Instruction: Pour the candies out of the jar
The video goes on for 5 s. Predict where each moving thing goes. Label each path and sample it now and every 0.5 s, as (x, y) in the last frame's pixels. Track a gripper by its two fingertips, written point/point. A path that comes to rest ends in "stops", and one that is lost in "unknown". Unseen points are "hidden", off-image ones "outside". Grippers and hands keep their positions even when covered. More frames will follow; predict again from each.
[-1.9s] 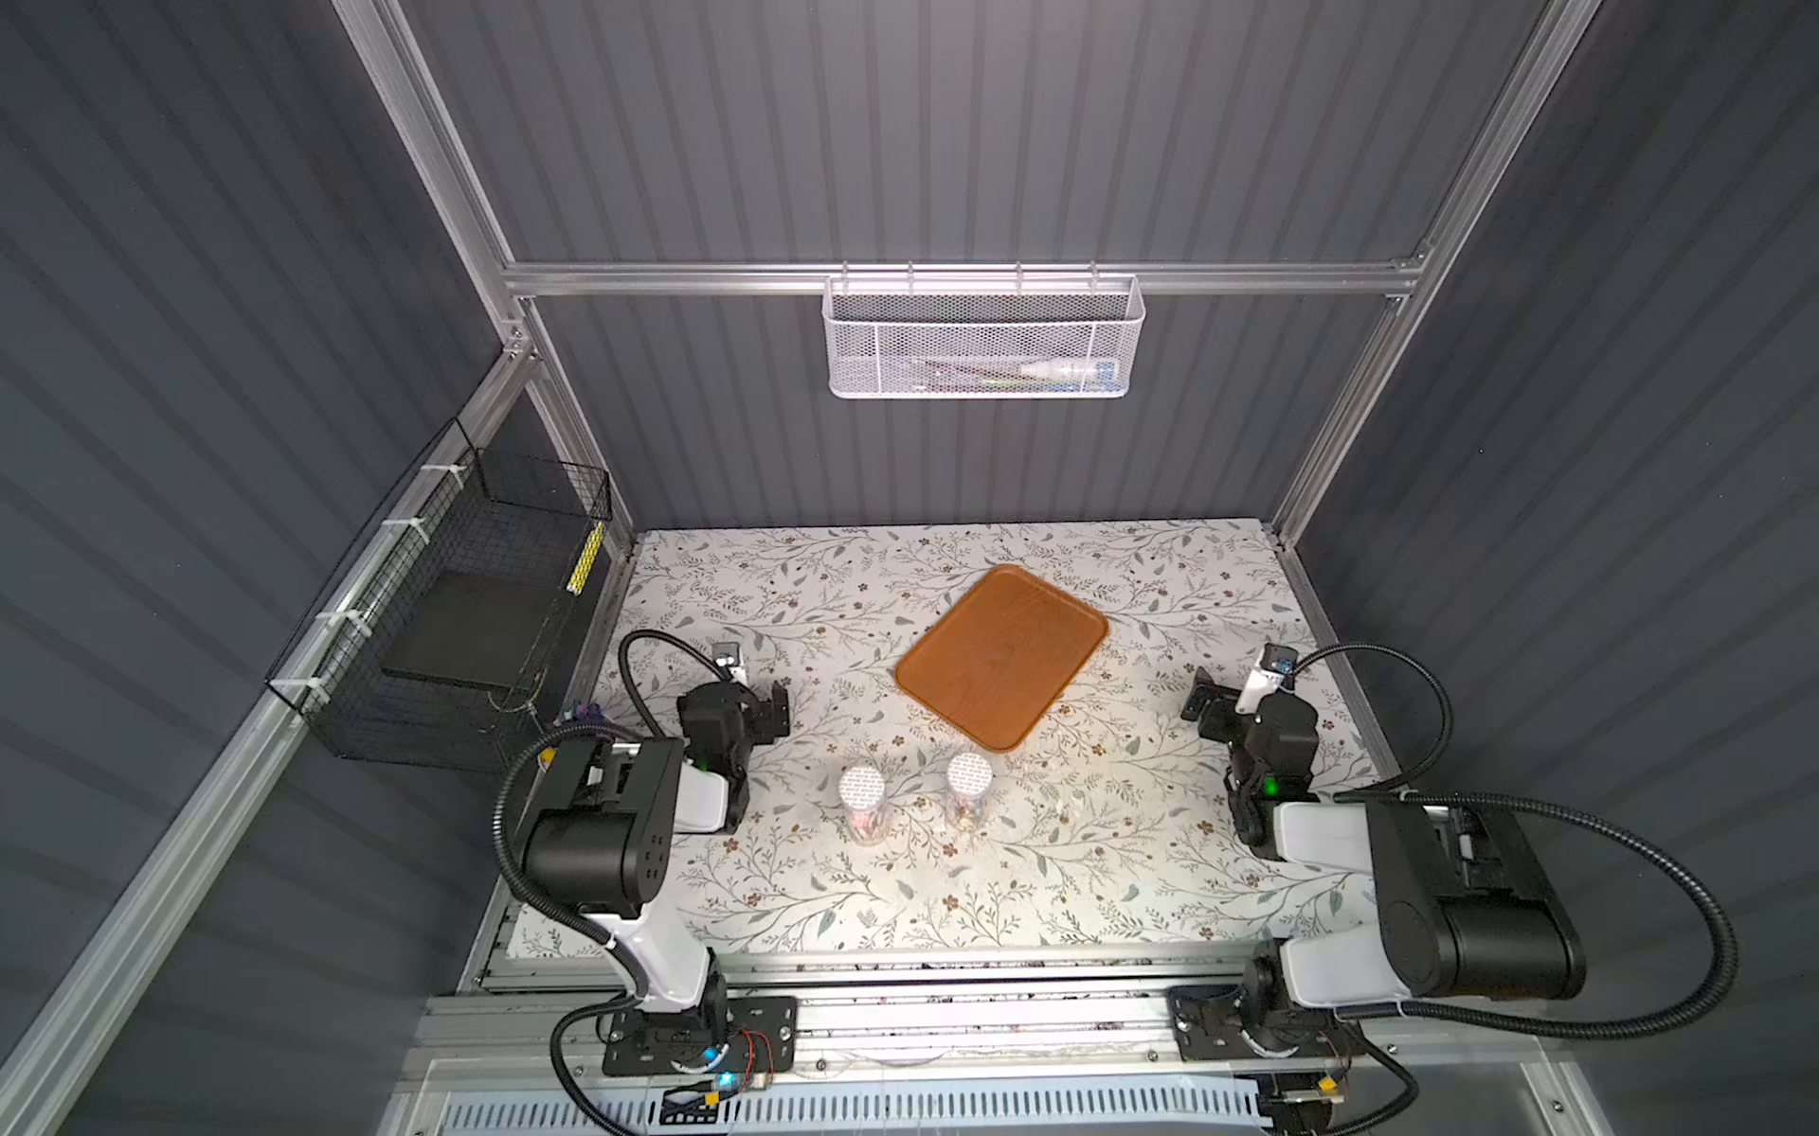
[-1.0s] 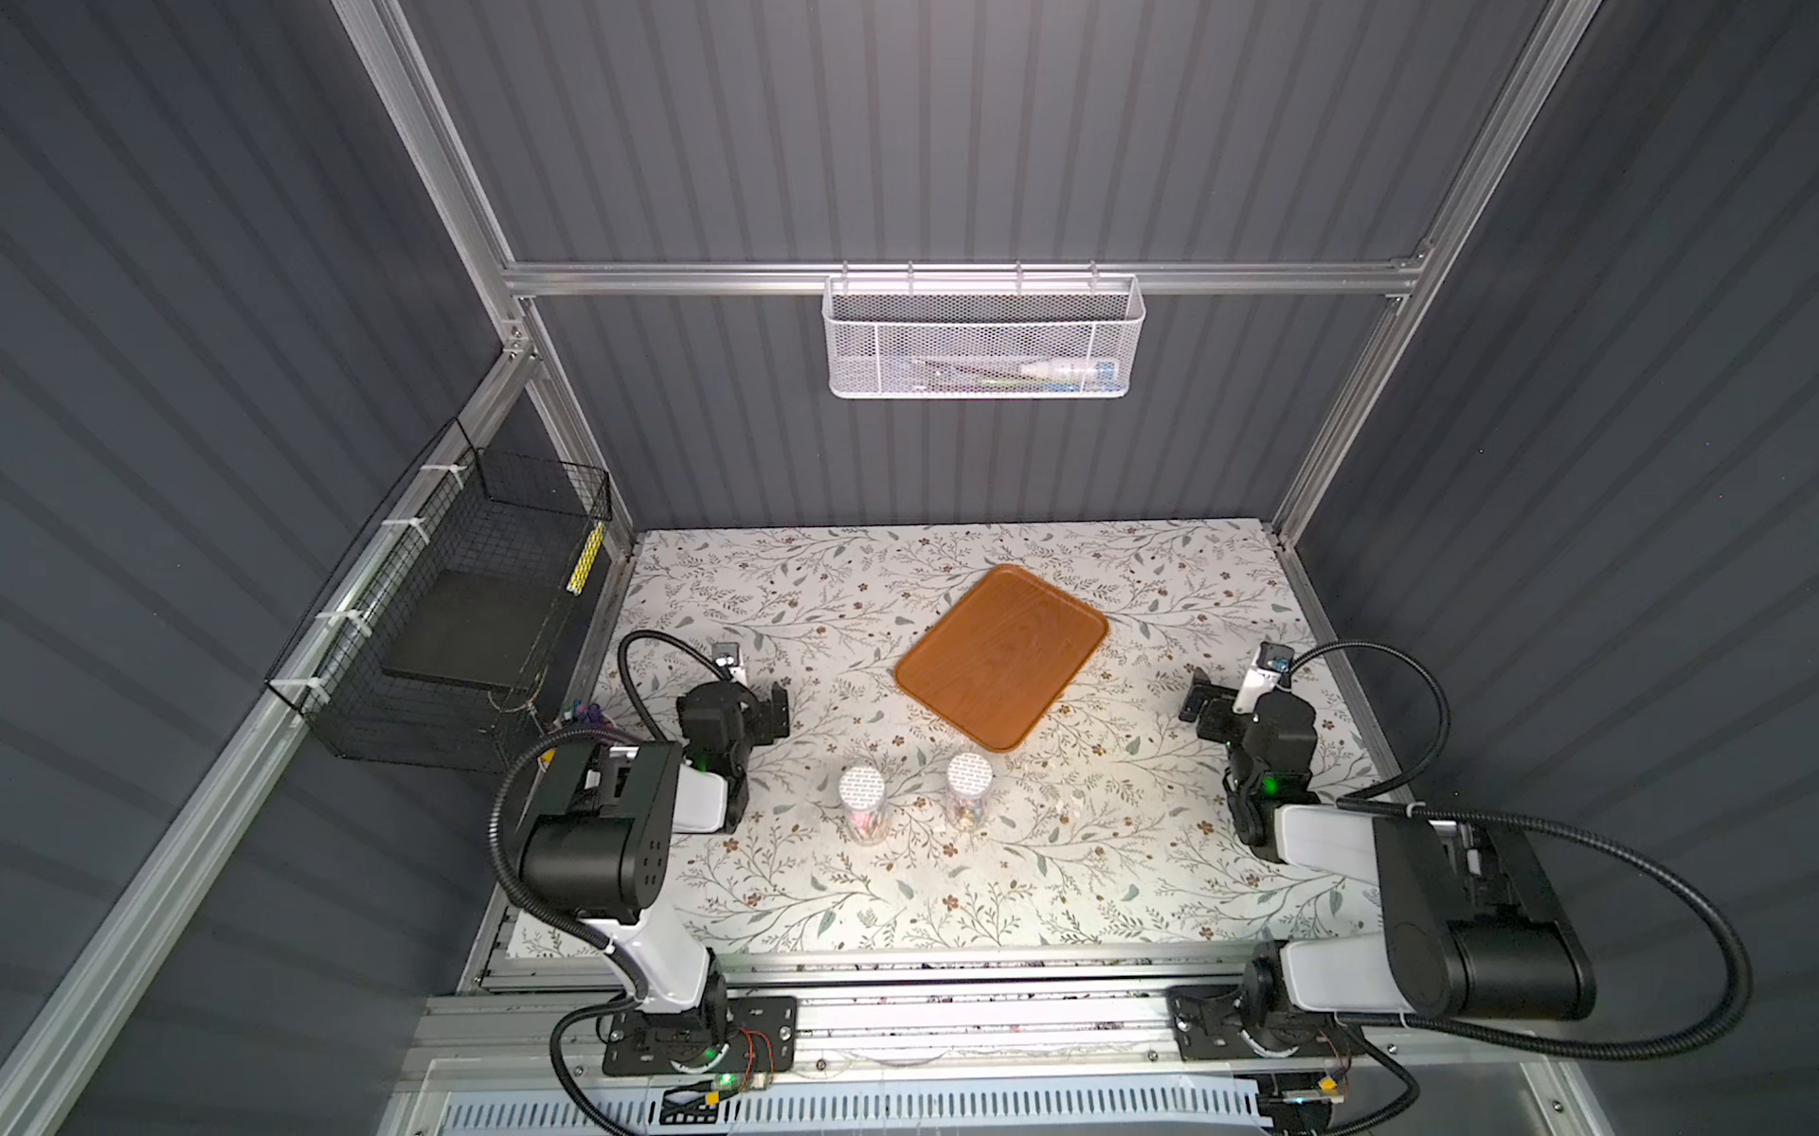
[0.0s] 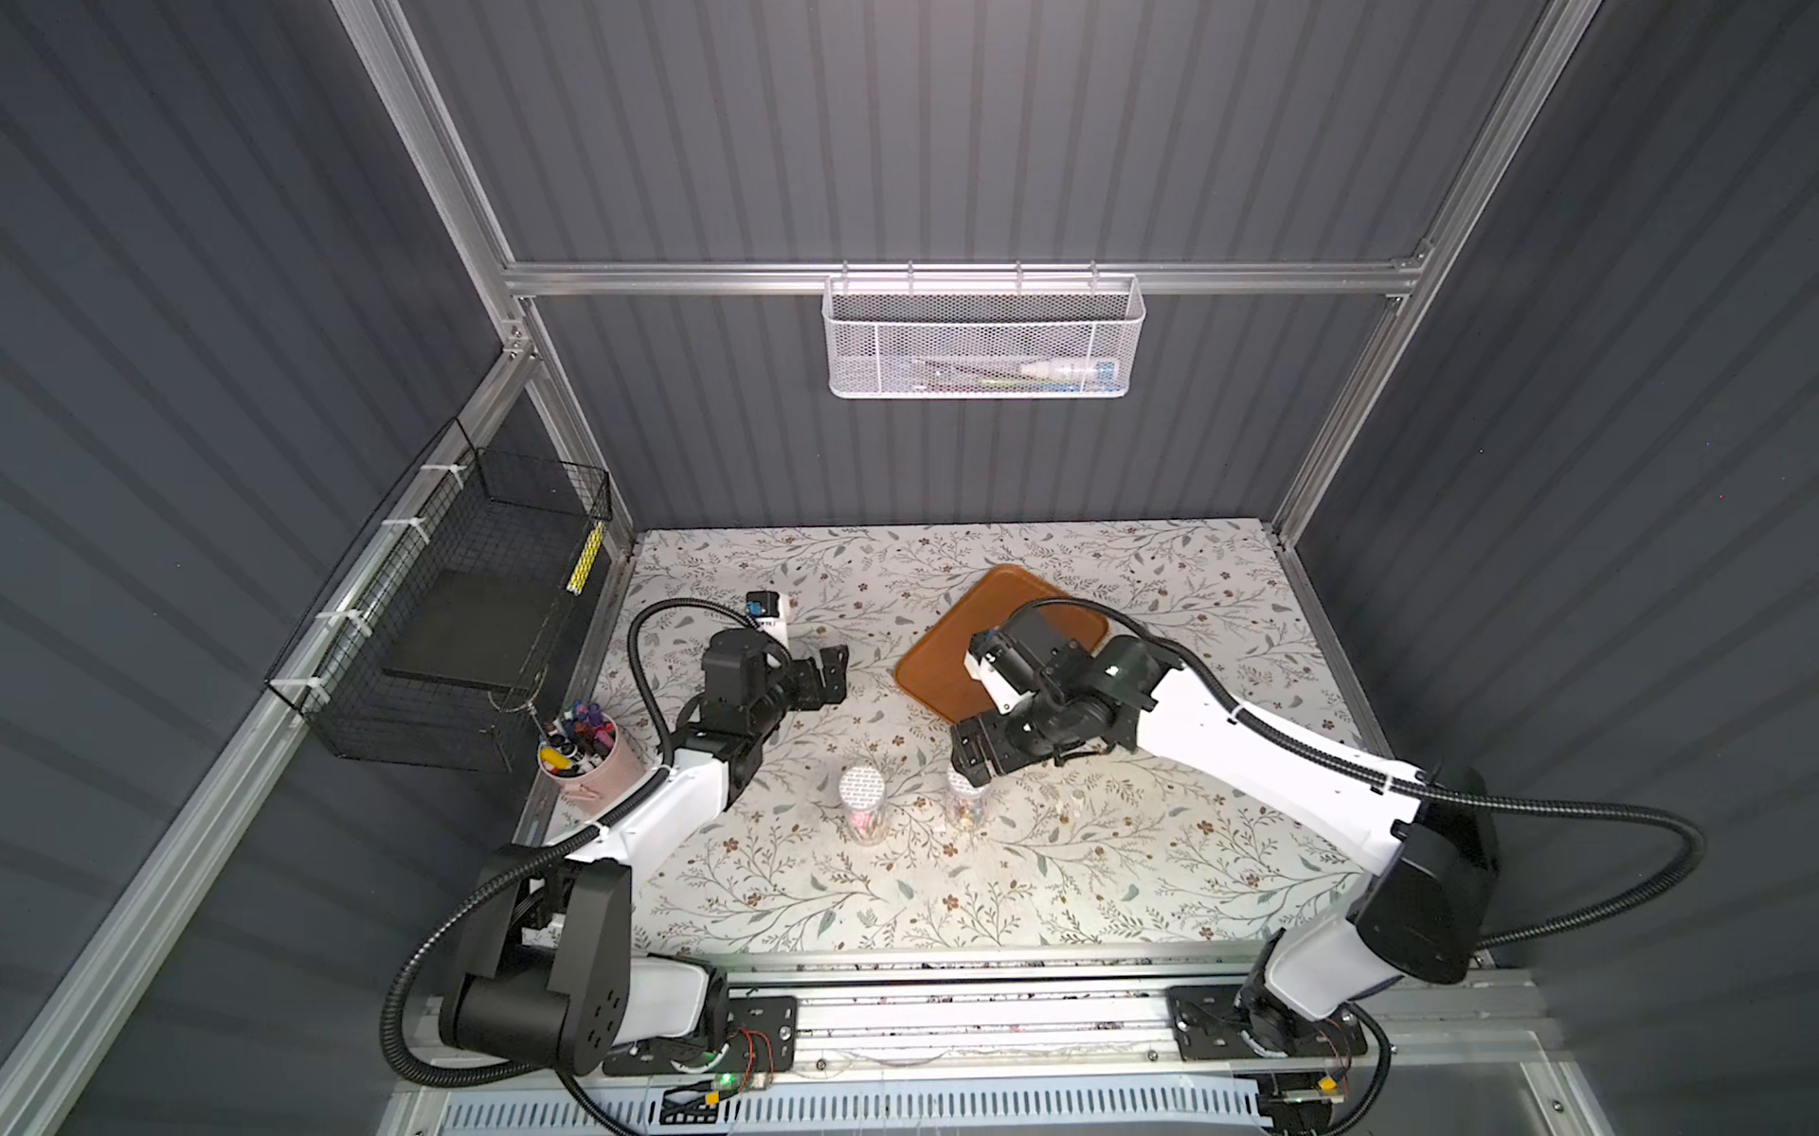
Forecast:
clear candy jar: (969, 790) (969, 790) (969, 790) (1003, 696) (1003, 666) (1000, 668) (1000, 670) (1000, 670) (986, 656) stops
white jar lid: (969, 772) hidden hidden hidden (1026, 645) (1026, 650) (1026, 653) (1023, 650) (1003, 633) stops
colorful candies: (969, 801) (969, 801) (969, 801) (999, 703) (997, 670) (995, 671) (998, 673) (998, 673) (983, 659) stops
robot's left gripper: (783, 652)/(845, 651) (776, 671)/(839, 669) (776, 669)/(839, 668) (823, 649)/(881, 659) (949, 656)/(993, 701) (985, 649)/(1019, 701) (999, 667)/(1015, 695) (993, 666)/(1012, 693) (981, 658)/(1004, 682) stops
robot's right gripper: (955, 762)/(1019, 738) (933, 796)/(995, 775) (944, 791)/(980, 781) (981, 695)/(1016, 689) (1009, 632)/(1037, 629) (996, 659)/(1017, 657) (992, 660)/(1013, 659) (985, 652)/(1016, 654) (994, 632)/(1027, 645) (980, 611)/(1009, 625) (981, 612)/(1003, 620)

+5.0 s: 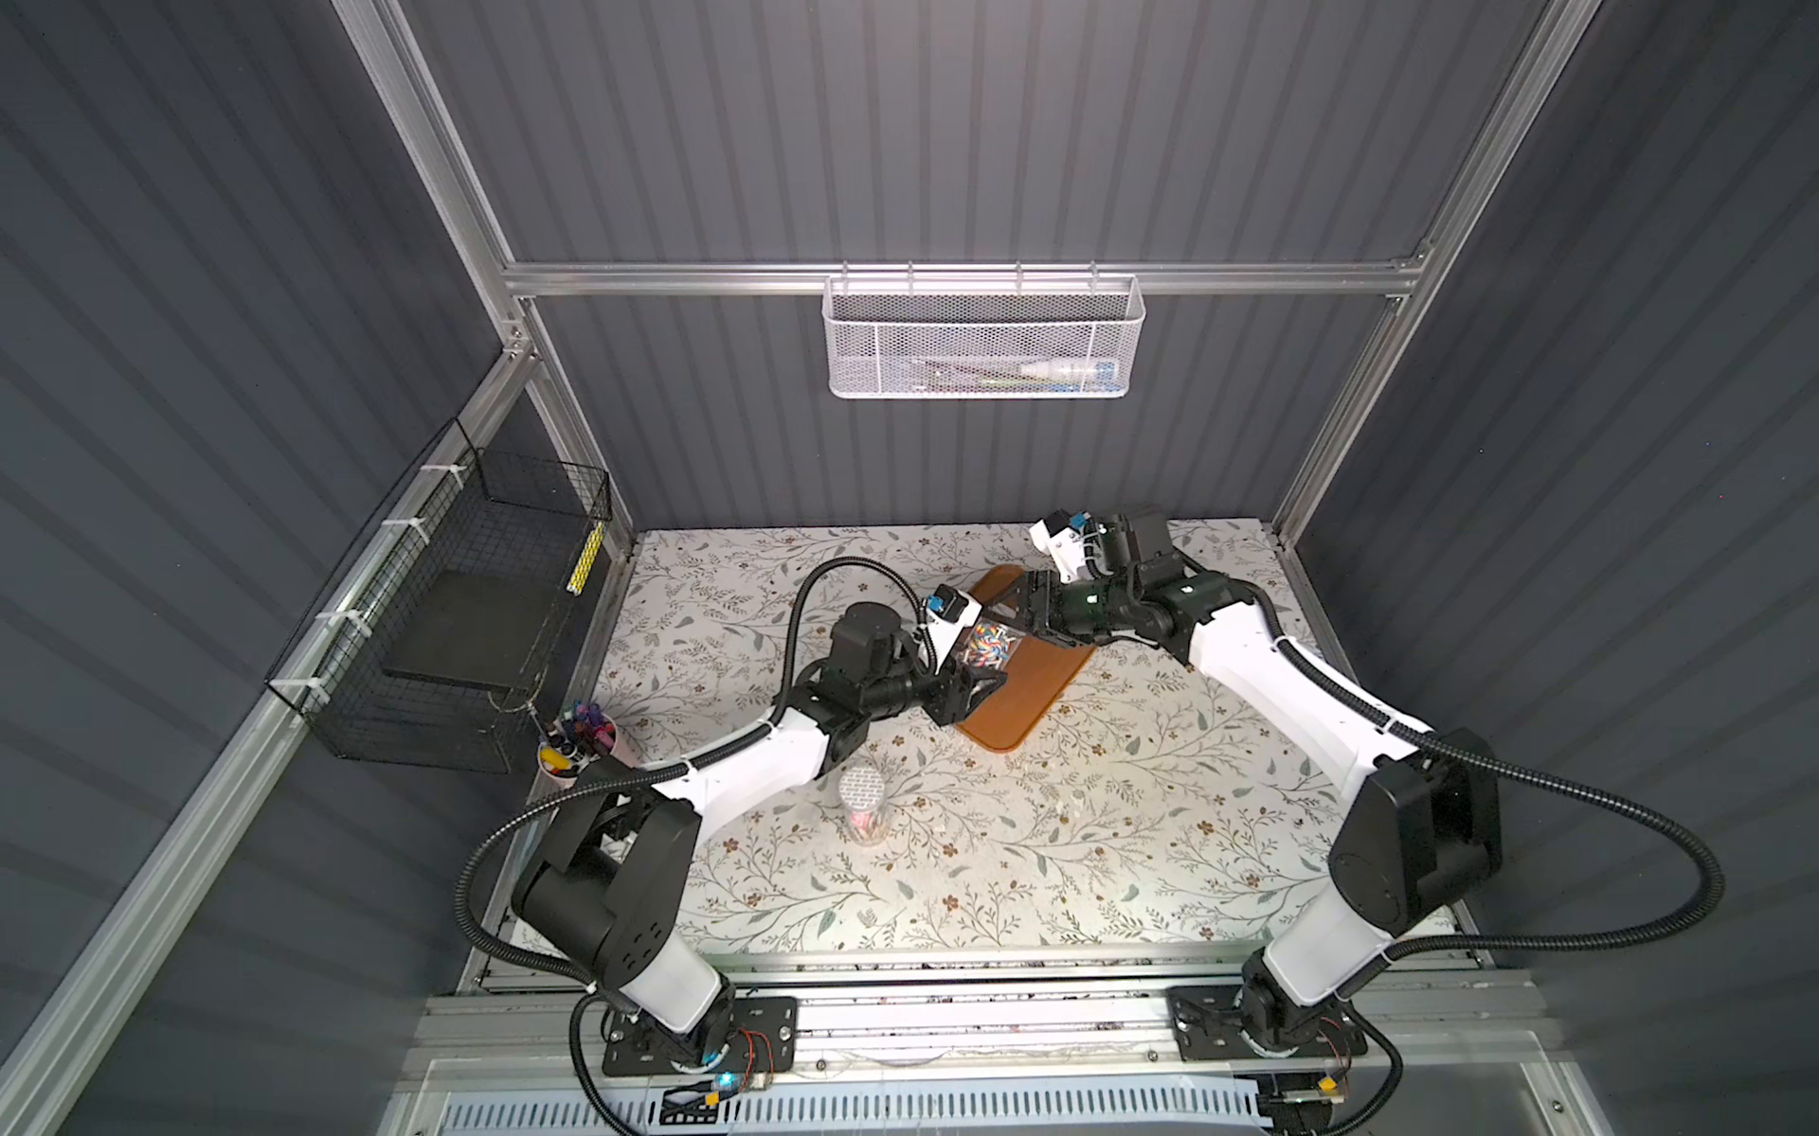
robot's left gripper: (982, 654)/(1006, 677) (1000, 644)/(1019, 665) (990, 647)/(1014, 669) (977, 646)/(1005, 666) (978, 646)/(1007, 666) (979, 644)/(1008, 664) (1006, 639)/(1028, 661) (1015, 637)/(1038, 661) (994, 635)/(1022, 654) (989, 637)/(1019, 656) (1019, 632)/(1036, 656)
robot's right gripper: (981, 612)/(1003, 620) (984, 598)/(993, 594) (985, 597)/(1014, 598) (979, 600)/(1019, 609) (975, 600)/(1006, 609) (975, 604)/(1000, 610) (981, 600)/(993, 594) (975, 596)/(994, 590) (974, 589)/(1010, 592) (974, 592)/(1003, 593) (986, 590)/(996, 578)

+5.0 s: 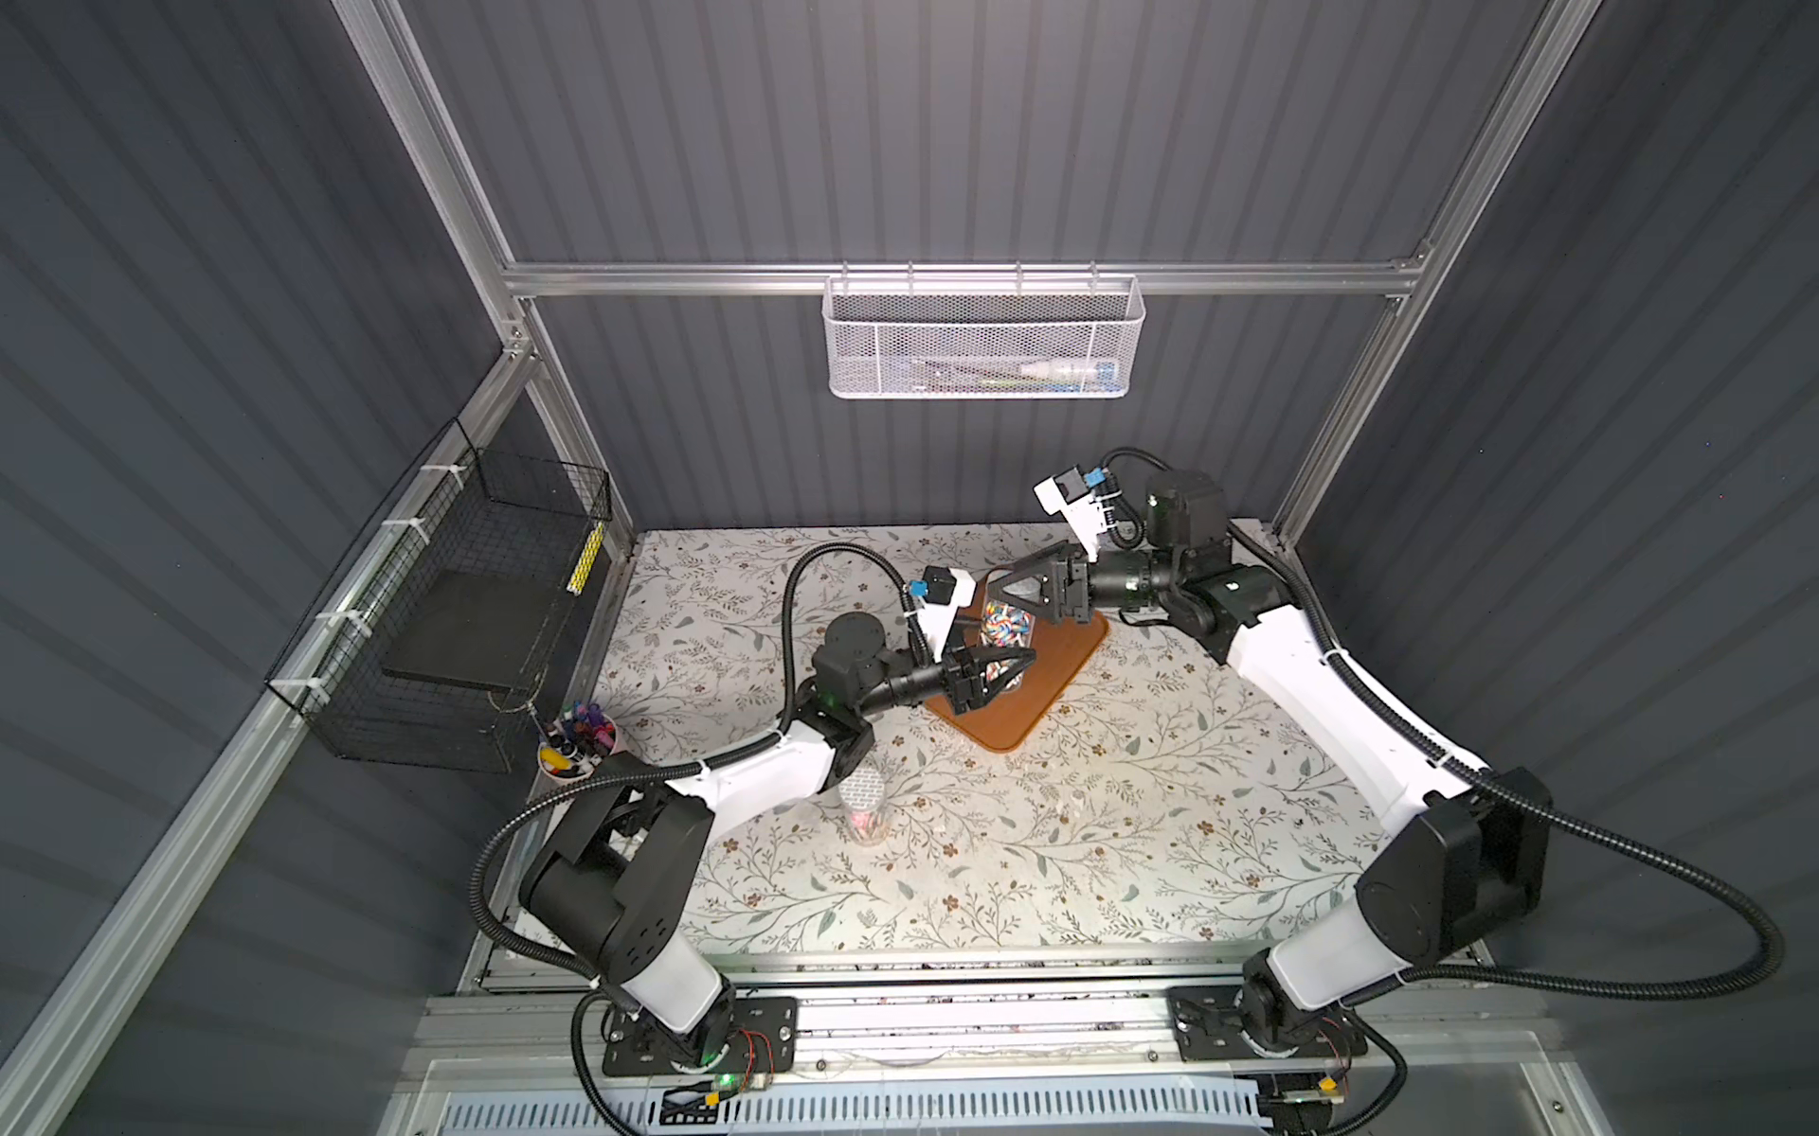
robot's right gripper: (986, 590)/(996, 578) (981, 600)/(996, 588) (986, 586)/(1021, 585) (976, 594)/(1011, 595) (983, 598)/(1010, 596) (991, 598)/(1005, 587) (1001, 599)/(1013, 586) (1008, 586)/(1034, 576) (997, 602)/(1036, 603) (995, 605)/(1026, 606) (996, 601)/(1008, 590)

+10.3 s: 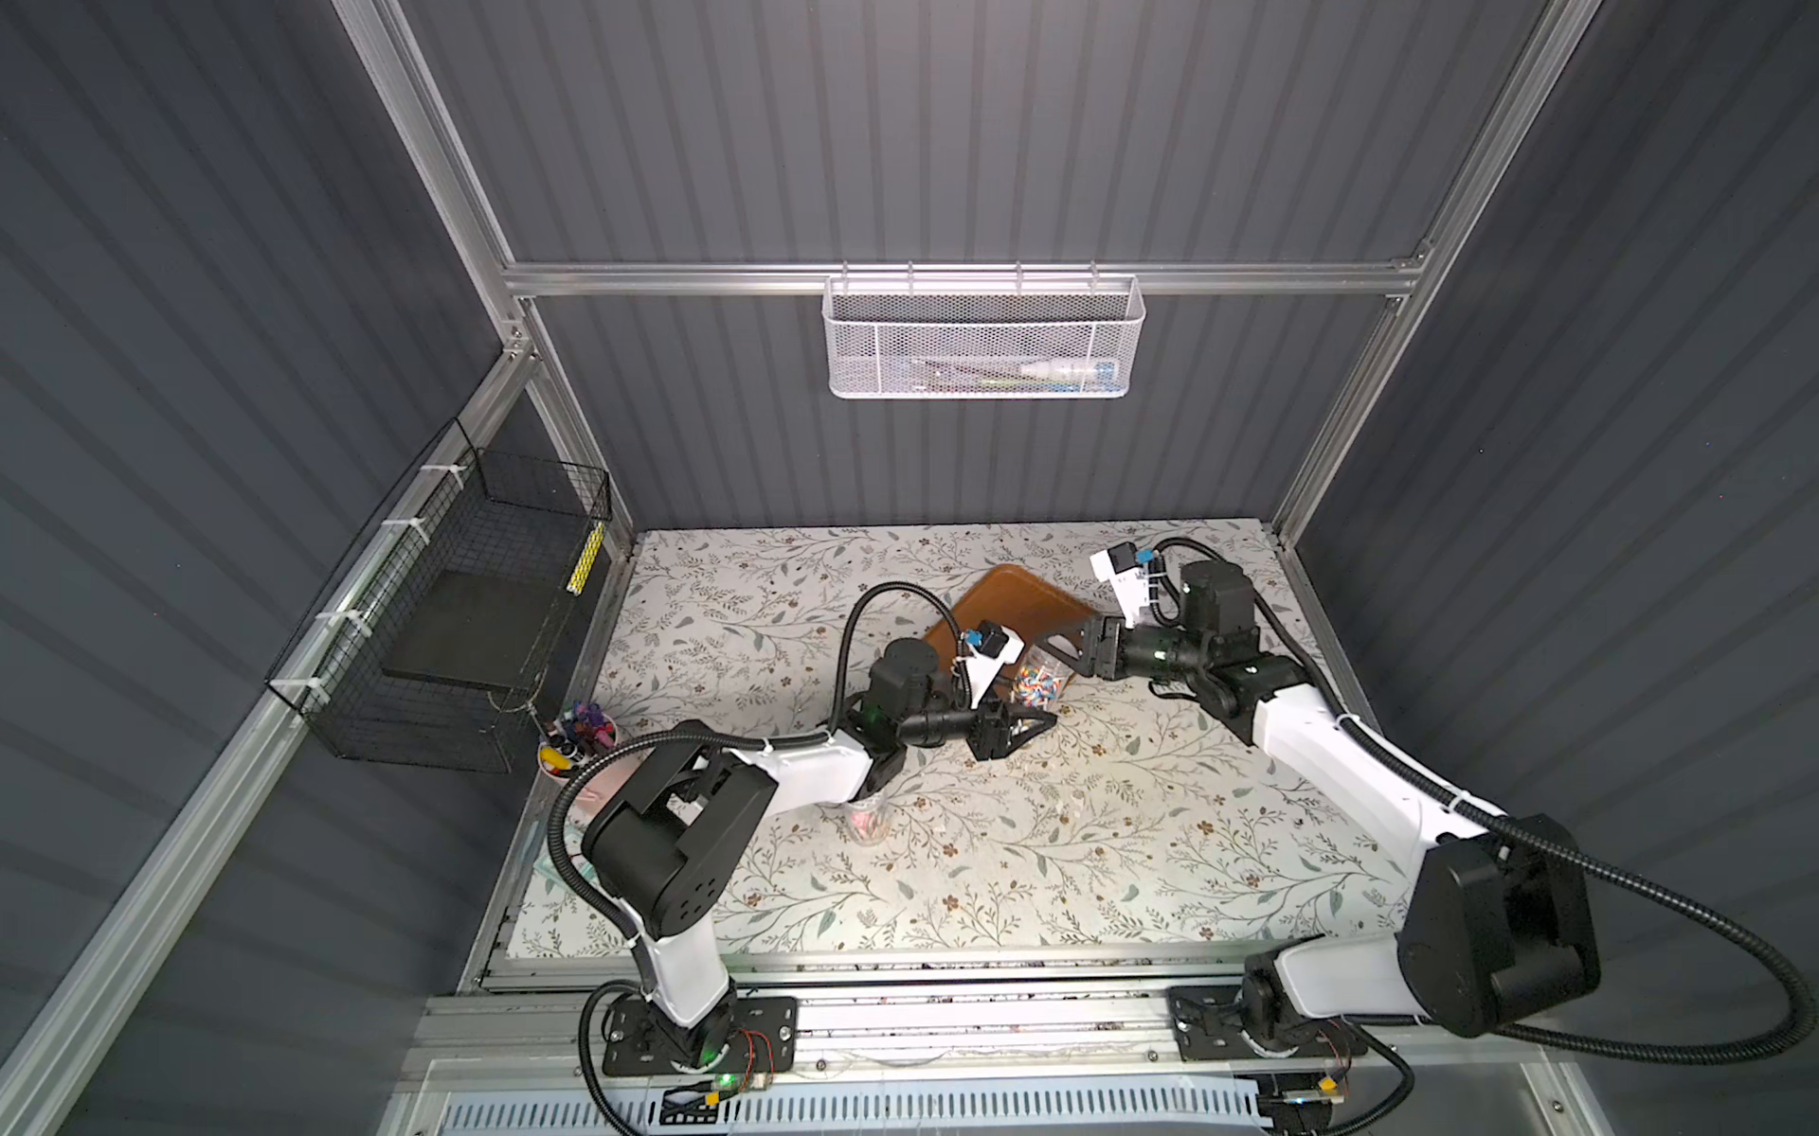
clear candy jar: (1040, 682) (1055, 715) (1054, 705) (1027, 670) (955, 616) (951, 620) (954, 629) (964, 637) (964, 622) (979, 635) (998, 650)
white jar lid: (1057, 656) (1080, 692) (1093, 691) (1099, 697) (1074, 778) stops
colorful candies: (1037, 687) (1052, 721) (1049, 712) (1022, 679) (952, 628) (949, 629) (951, 636) (961, 642) (959, 628) (979, 641) (1003, 656)
robot's left gripper: (1034, 691)/(1052, 715) (1055, 724)/(1070, 750) (1051, 715)/(1068, 741) (1033, 675)/(1054, 703) (946, 630)/(975, 649) (938, 633)/(967, 651) (937, 649)/(966, 668) (937, 651)/(962, 674) (929, 640)/(948, 665) (928, 658)/(941, 690) (914, 644)/(918, 678)
robot's right gripper: (1036, 641)/(1049, 639) (1072, 679)/(1079, 682) (1089, 676)/(1093, 677) (1113, 680)/(1118, 682) (1076, 763)/(1081, 767) (1071, 763)/(1078, 768) (1096, 726)/(1124, 738) (1111, 653)/(1169, 670) stops

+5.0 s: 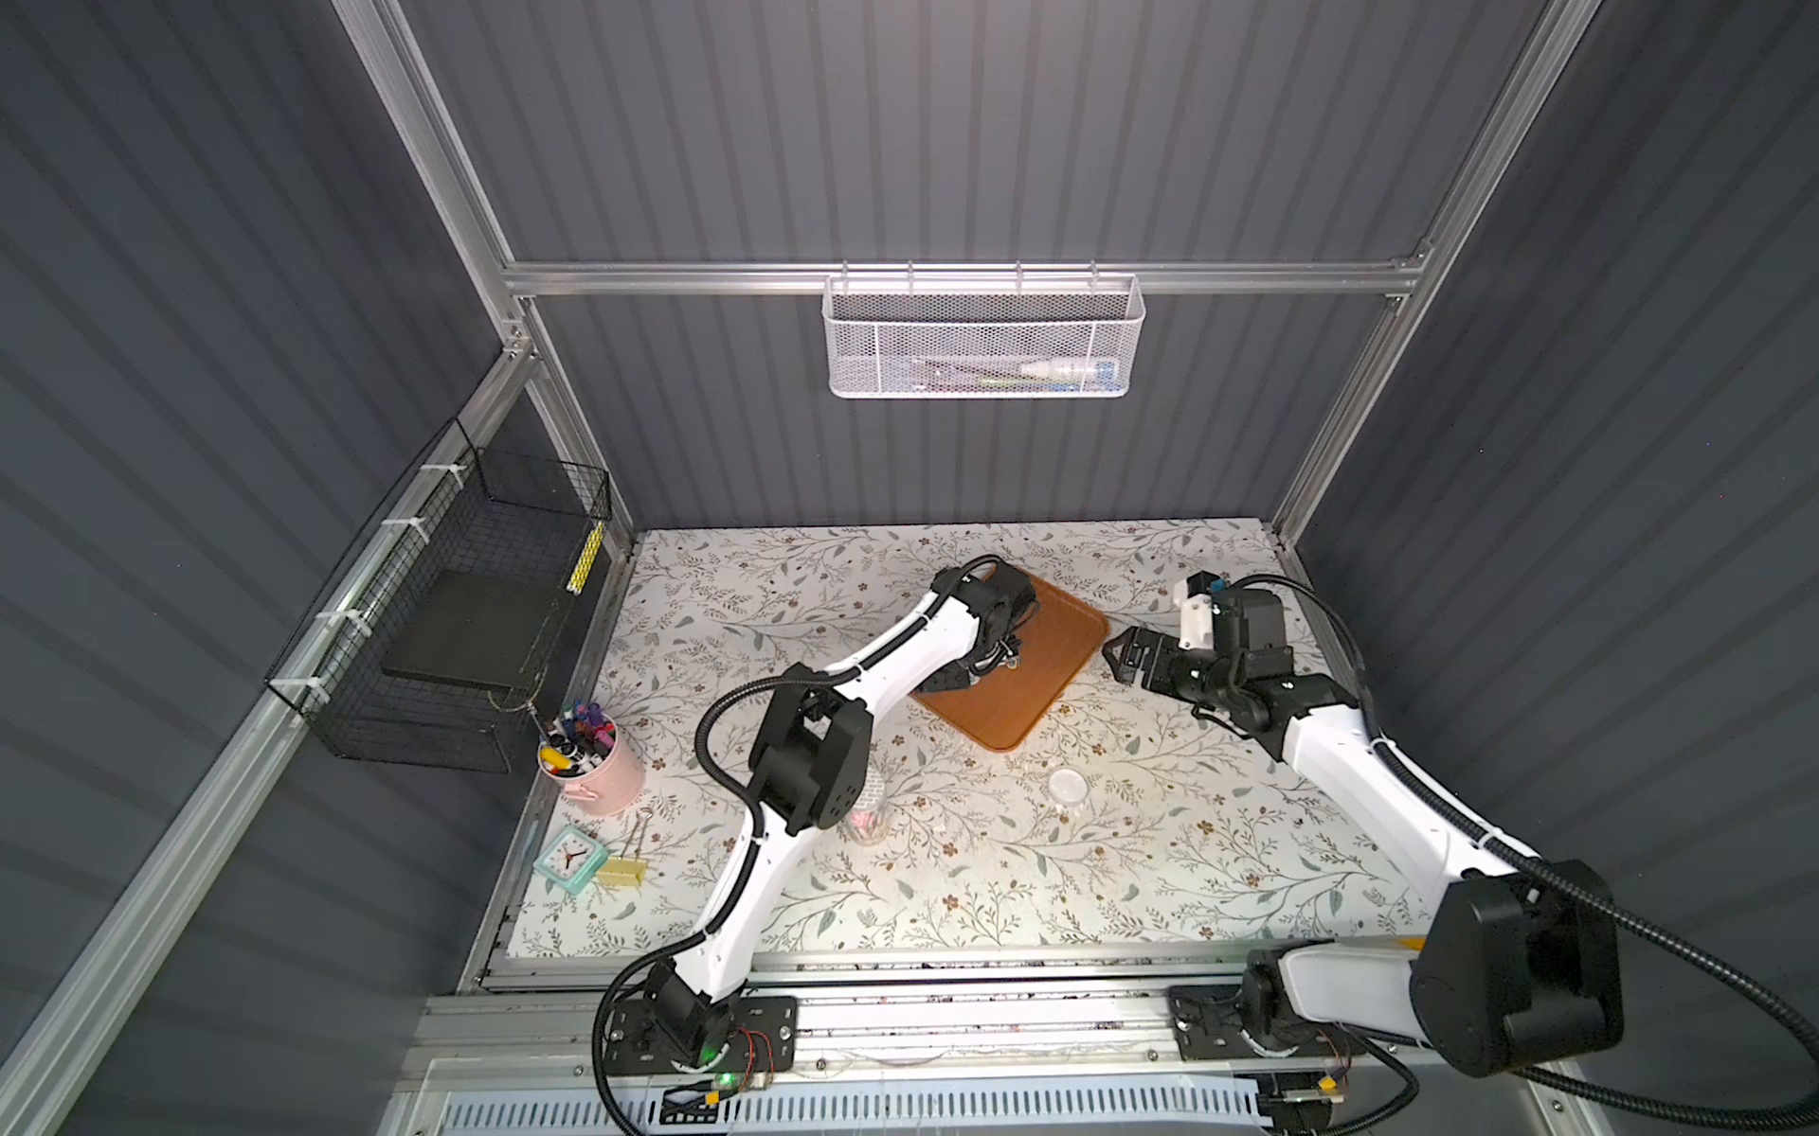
clear candy jar: (998, 650) hidden hidden hidden hidden hidden (998, 571) (996, 616) (995, 645) hidden (1000, 625)
robot's left gripper: (914, 645)/(918, 679) (920, 633)/(914, 667) (932, 617)/(922, 649) (961, 582)/(951, 614) (965, 581)/(953, 612) (984, 580)/(986, 615) (969, 559)/(989, 590) (937, 619)/(953, 649) (911, 620)/(908, 655) (929, 616)/(917, 649) (942, 594)/(946, 629)
robot's right gripper: (1105, 649)/(1162, 665) (1104, 649)/(1159, 665) (1103, 649)/(1158, 665) (1103, 649)/(1158, 665) (1103, 649)/(1158, 665) (1111, 645)/(1167, 661) (1102, 624)/(1146, 638) stops

